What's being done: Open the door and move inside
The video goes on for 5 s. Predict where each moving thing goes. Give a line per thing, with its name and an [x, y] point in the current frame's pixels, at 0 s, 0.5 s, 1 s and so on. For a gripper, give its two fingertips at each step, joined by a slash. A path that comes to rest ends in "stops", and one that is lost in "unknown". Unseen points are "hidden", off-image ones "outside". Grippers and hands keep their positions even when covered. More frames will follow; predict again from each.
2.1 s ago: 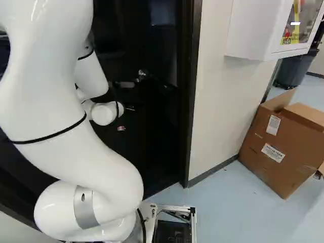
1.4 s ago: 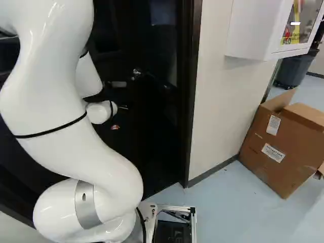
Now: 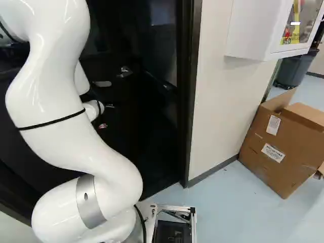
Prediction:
dark door with metal handle: [71, 92] [68, 91] [64, 90] [59, 89] [54, 88] [50, 88] [45, 88] [41, 88] [36, 88] [30, 89] [26, 90]
black robot gripper: [105, 96]/[110, 96] [100, 95]/[105, 96] [93, 95]/[99, 95] [87, 94]/[92, 95] [81, 94]/[86, 95] [75, 94]/[81, 95] [70, 94]/[76, 95] [66, 94]/[71, 95] [61, 95]/[66, 95] [54, 96]/[60, 96] [49, 97]/[54, 97]

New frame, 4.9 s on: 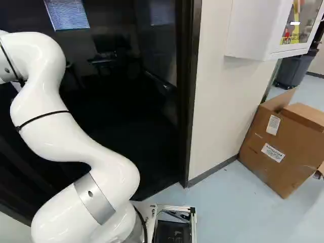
black robot gripper: [50, 97]/[55, 97] [47, 97]/[53, 98] [47, 97]/[52, 98] [49, 97]/[54, 98] [56, 97]/[61, 98] [65, 97]/[70, 98] [73, 97]/[78, 97] [83, 96]/[88, 97] [92, 96]/[97, 97] [100, 96]/[105, 97] [107, 96]/[112, 97]

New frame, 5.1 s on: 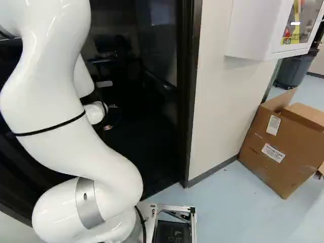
dark door with metal handle: [24, 91] [24, 91] [24, 91] [24, 91] [23, 92] [23, 92] [25, 92] [32, 92] [40, 93] [44, 97] [44, 103]
black robot gripper: [108, 96]/[113, 97] [115, 97]/[120, 97] [122, 98]/[127, 98] [127, 98]/[132, 99] [129, 98]/[134, 99] [131, 99]/[136, 99] stops

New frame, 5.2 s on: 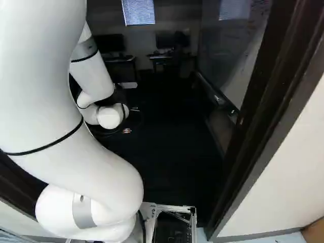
dark door with metal handle: [44, 105] [41, 116] [38, 127] [34, 139] [30, 152] [27, 166] [24, 181] [21, 195] [19, 206] [18, 214] [18, 218]

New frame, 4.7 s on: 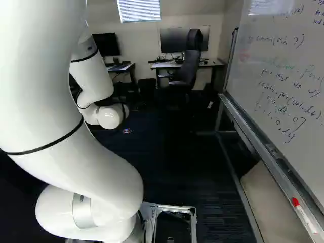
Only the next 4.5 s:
black robot gripper: [132, 99]/[137, 99] [132, 99]/[137, 99] [132, 99]/[137, 99] [132, 99]/[137, 99] [132, 99]/[137, 99] [132, 99]/[137, 100] [135, 101]/[140, 102] [139, 104]/[144, 105] [142, 108]/[148, 108] [145, 110]/[151, 110]

